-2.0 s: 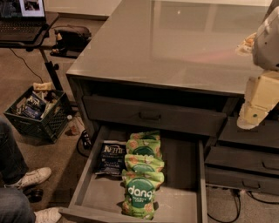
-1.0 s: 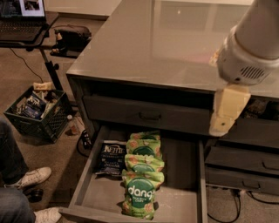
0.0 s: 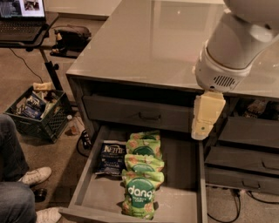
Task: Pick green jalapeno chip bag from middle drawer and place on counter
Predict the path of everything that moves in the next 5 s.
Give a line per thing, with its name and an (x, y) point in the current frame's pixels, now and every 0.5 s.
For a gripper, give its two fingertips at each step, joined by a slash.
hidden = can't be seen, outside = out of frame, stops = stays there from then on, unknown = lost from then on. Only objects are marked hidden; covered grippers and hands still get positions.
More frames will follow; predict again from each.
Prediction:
robot gripper: (198, 138)/(195, 73) (177, 150)/(176, 91) (164, 157)/(163, 100) (151, 158)/(151, 106) (130, 158)/(133, 113) (128, 159)/(132, 116) (120, 163)/(125, 122) (116, 162)/(122, 124) (115, 164)/(122, 128) (113, 167)/(121, 132) (111, 168)/(119, 134)

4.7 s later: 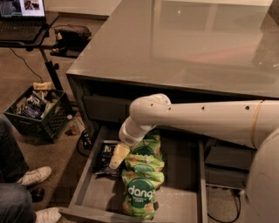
robot gripper: (113, 167)/(121, 133) (110, 168)/(118, 135) (108, 169)/(116, 136) (106, 169)/(114, 138) (104, 169)/(112, 139) (103, 169)/(110, 140) (104, 170)/(109, 141) (106, 171)/(110, 142) (109, 173)/(111, 144) (109, 174)/(112, 145) (110, 175)/(112, 146)

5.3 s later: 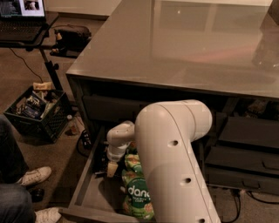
blue Kettle chip bag: (112, 159) (112, 158) (112, 157) (112, 156) (112, 152) (113, 148) (114, 146) (111, 146) (109, 146) (115, 137) (122, 127)
robot gripper: (110, 176)/(112, 147) (111, 171)/(112, 153) (111, 166)/(112, 159) (112, 164)/(112, 158) (112, 160)/(113, 154) (112, 156)/(114, 150) (113, 155)/(115, 149) (110, 156)/(112, 150) (108, 157)/(110, 150) (113, 149)/(116, 142) (119, 140)/(122, 133)

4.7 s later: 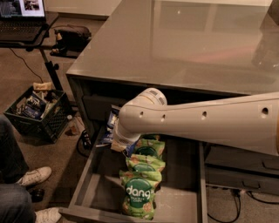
blue Kettle chip bag: (119, 130) (123, 125) (132, 114) (142, 101) (149, 91) (155, 79) (162, 68) (166, 57) (163, 53) (163, 52) (160, 56)
robot gripper: (117, 143)/(119, 136) (120, 138)/(123, 131) (129, 127)/(131, 120) (138, 115)/(140, 107) (143, 105)/(146, 98) (149, 94)/(152, 86) (155, 82)/(158, 74) (159, 71)/(162, 62) (157, 64)/(160, 57) (158, 64)/(161, 56) (156, 68)/(160, 53)

